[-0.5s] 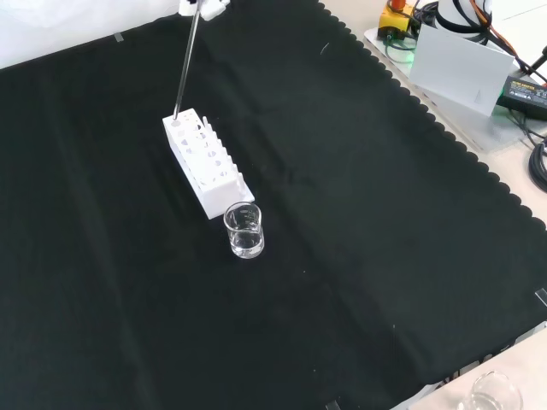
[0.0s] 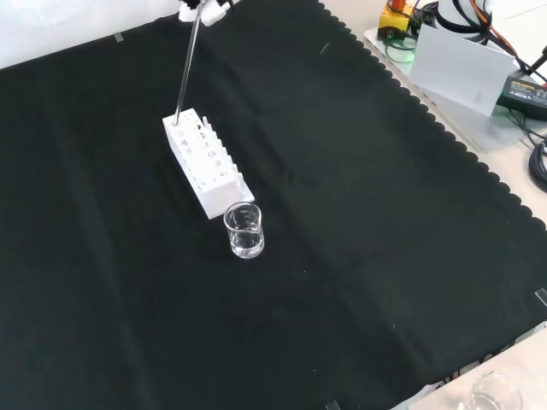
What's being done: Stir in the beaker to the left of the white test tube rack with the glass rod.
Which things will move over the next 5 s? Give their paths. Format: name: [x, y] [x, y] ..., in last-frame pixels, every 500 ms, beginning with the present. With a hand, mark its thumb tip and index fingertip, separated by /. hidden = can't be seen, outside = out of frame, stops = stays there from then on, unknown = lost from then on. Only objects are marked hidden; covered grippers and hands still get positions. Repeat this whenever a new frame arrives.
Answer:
glass rod: [189, 58] [202, 83] [215, 107] [229, 116] [244, 117] [252, 123] [255, 134] [255, 144] [254, 154] [251, 168] [240, 183]
five-fingered robot hand: [207, 20]/[190, 16] [220, 42]/[204, 39] [234, 64]/[218, 62] [250, 70]/[234, 70] [264, 69]/[249, 70] [270, 75]/[257, 77] [272, 86]/[258, 89] [271, 98]/[256, 102] [268, 110]/[254, 115] [262, 125]/[249, 132] [249, 145]/[234, 154]

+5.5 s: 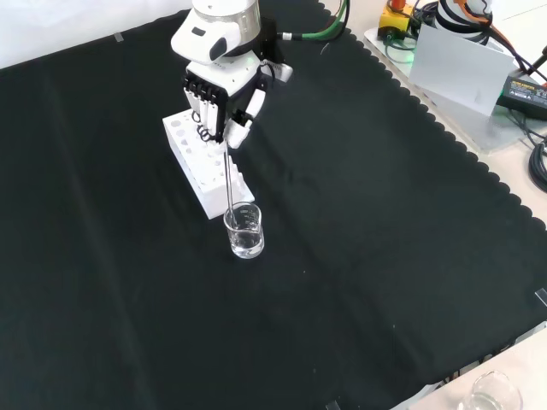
glass rod: [228, 177] [237, 173] [245, 182] [236, 181] [233, 175] [245, 167] [241, 181] [234, 175] [237, 164] [244, 169] [245, 176]
five-fingered robot hand: [232, 143]/[218, 149] [244, 136]/[229, 143] [253, 144]/[239, 152] [241, 145]/[227, 153] [237, 139]/[223, 147] [252, 127]/[238, 135] [248, 140]/[234, 148] [240, 138]/[226, 145] [245, 125]/[230, 132] [253, 128]/[238, 135] [253, 136]/[239, 144]

